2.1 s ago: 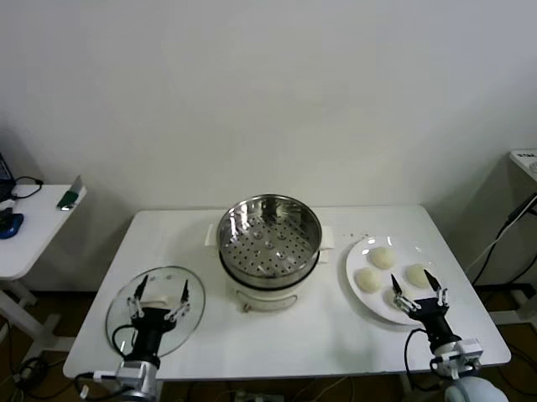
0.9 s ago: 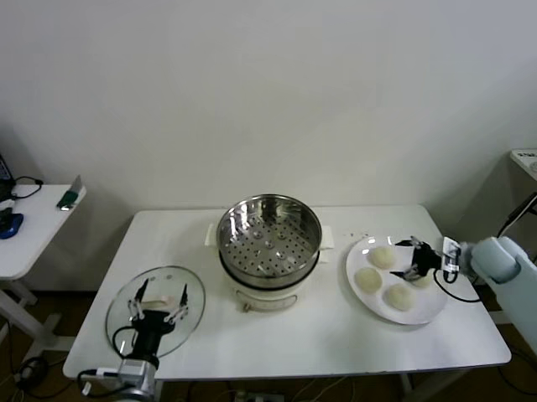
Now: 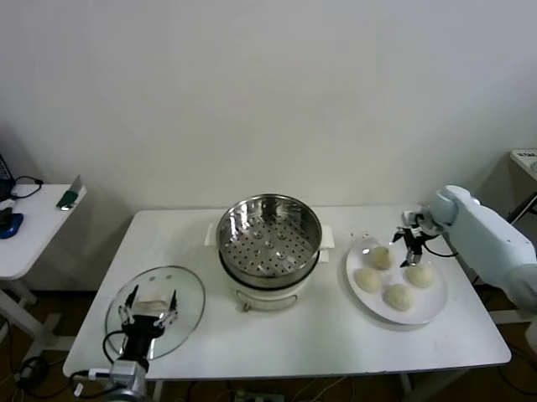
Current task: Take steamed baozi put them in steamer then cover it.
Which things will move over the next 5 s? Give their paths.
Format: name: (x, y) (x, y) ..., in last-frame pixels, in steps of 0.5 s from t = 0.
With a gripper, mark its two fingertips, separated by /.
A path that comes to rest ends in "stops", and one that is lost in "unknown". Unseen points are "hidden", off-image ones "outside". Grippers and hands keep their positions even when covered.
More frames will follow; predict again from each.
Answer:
white baozi: (382, 257) (379, 257) (380, 252) (383, 244) (355, 214) (309, 180) (277, 202) (270, 221) stops
robot's left gripper: (137, 286)/(173, 290) (135, 292)/(171, 296) (131, 294)/(167, 297) (128, 295)/(165, 299) (126, 296)/(163, 299) (120, 298)/(158, 300) (112, 302)/(151, 304) (113, 303)/(151, 304) (115, 303)/(153, 304) (124, 297)/(162, 299) (129, 293)/(167, 296)
robot's right gripper: (393, 244)/(399, 269) (382, 245)/(389, 270) (381, 249)/(387, 268) (380, 234)/(388, 254) (345, 189)/(361, 206) (287, 181)/(311, 190) (261, 208)/(286, 210) (260, 226)/(286, 227) (261, 220)/(290, 222) (285, 194)/(313, 206) (354, 208)/(367, 235)

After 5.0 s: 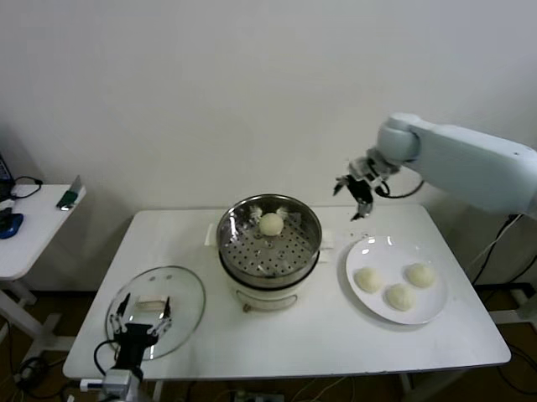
white baozi: (368, 280) (368, 280) (368, 280) (368, 279) (368, 272) (363, 235) (321, 194) (269, 206) (249, 236) (246, 246) (247, 246)
robot's right gripper: (354, 208)/(367, 235) (376, 253)/(383, 279) (373, 268)/(379, 294) (371, 271)/(376, 293) (372, 265)/(376, 287) (367, 214)/(371, 236) (314, 174)/(317, 197) (263, 205)/(267, 227) (251, 232)/(256, 254) (250, 232)/(256, 258) (293, 204)/(300, 230)

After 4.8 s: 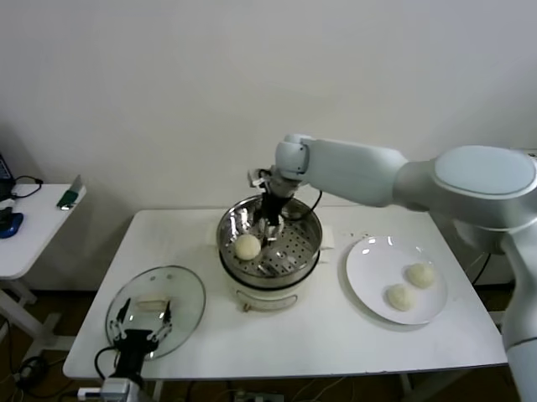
white baozi: (400, 296) (400, 296) (400, 296) (400, 295) (400, 293) (399, 290) (385, 246) (339, 205) (288, 225) (284, 238) (279, 251)
robot's left gripper: (129, 298)/(167, 301) (129, 298)/(167, 301) (128, 301)/(166, 304) (128, 307)/(166, 309) (127, 309)/(165, 312) (125, 311)/(164, 313) (125, 313)/(164, 316) (124, 316)/(163, 319) (119, 308)/(158, 311) stops
robot's right gripper: (266, 216)/(272, 242) (340, 211)/(348, 238) (389, 260)/(400, 288) (402, 279)/(413, 307) (398, 285)/(408, 313) (398, 283)/(407, 306) (375, 232)/(391, 252) (321, 202)/(347, 214) (273, 233)/(301, 233) (265, 260)/(294, 257) (263, 267)/(295, 264)

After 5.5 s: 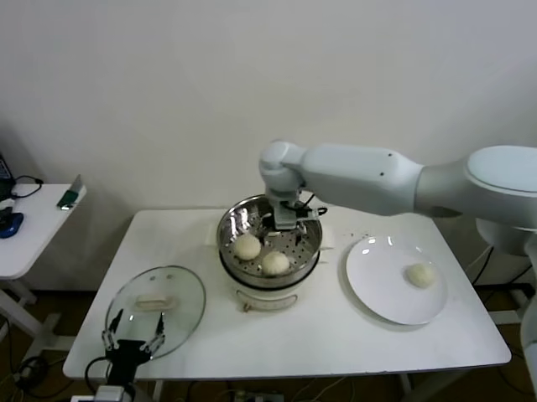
white baozi: (420, 275) (420, 275) (420, 275) (419, 275) (419, 275) (418, 275) (402, 248) (382, 214) (347, 205) (302, 214) (293, 231)
robot's left gripper: (121, 309)/(160, 312) (122, 311)/(161, 314) (124, 313)/(163, 316) (122, 320)/(162, 323) (122, 320)/(161, 323) (122, 320)/(161, 323) (124, 319)/(162, 321) (133, 317)/(171, 320) (141, 313)/(179, 317) (138, 317)/(176, 321) (137, 315)/(175, 319)
robot's right gripper: (269, 240)/(301, 242) (335, 208)/(359, 229) (402, 243)/(419, 270) (427, 257)/(440, 285) (424, 260)/(435, 287) (419, 265)/(430, 290) (417, 261)/(426, 283) (389, 211)/(395, 232) (338, 186)/(343, 208) (300, 204)/(304, 226) (295, 225)/(301, 247)

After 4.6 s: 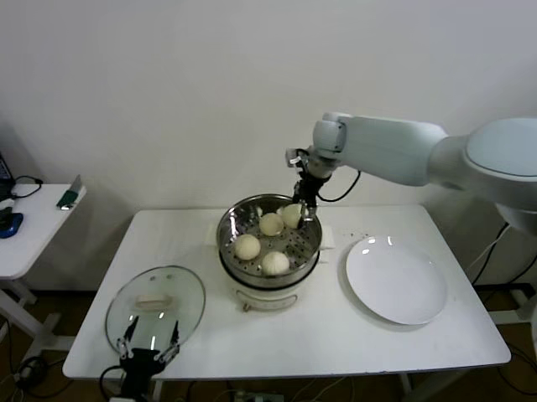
white baozi: (293, 215) (293, 235) (294, 240) stops
robot's left gripper: (137, 316)/(176, 320) (137, 316)/(175, 319) (136, 315)/(174, 319) (132, 311)/(171, 315) (134, 299)/(173, 304) (134, 293)/(173, 299) (135, 280)/(169, 294) (156, 284)/(167, 306) (154, 282)/(158, 303) (151, 276)/(154, 296) (154, 277)/(157, 291)
robot's right gripper: (297, 209)/(301, 230) (296, 227)/(301, 249) (295, 224)/(300, 248) (294, 197)/(299, 224) (298, 175)/(292, 204) (332, 163)/(312, 186) (376, 189)/(348, 202) (409, 222)/(379, 228) (414, 236)/(384, 242) (411, 241)/(381, 247) (410, 244)/(381, 251)

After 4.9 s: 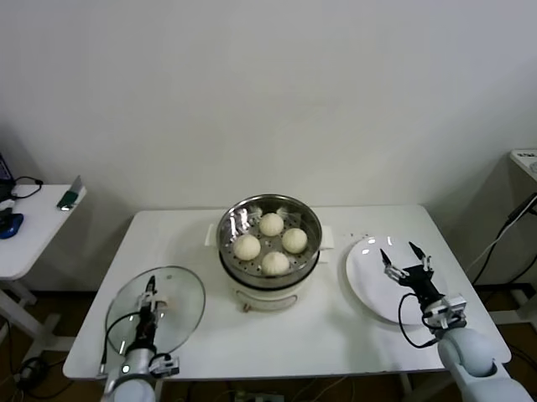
glass lid with white handle: (155, 312) (154, 313) (140, 304) (128, 290) (143, 266) (193, 245) (233, 234) (258, 234) (269, 234) stops
robot's left gripper: (154, 276)/(157, 291) (155, 283)/(156, 287) (147, 278)/(147, 280) (126, 261)/(127, 262) (135, 232)/(137, 234) (189, 213)/(190, 215) (235, 201)/(236, 203) (262, 198)/(262, 201) (274, 200)/(274, 202) (276, 200)/(276, 203) (273, 204)/(273, 206)
robot's right gripper: (411, 244)/(381, 251) (410, 246)/(381, 252) (409, 244)/(380, 251) (407, 241)/(378, 249) (394, 236)/(367, 246) (388, 233)/(361, 243) (392, 233)/(365, 243) (396, 237)/(369, 246) (399, 237)/(372, 247) stops

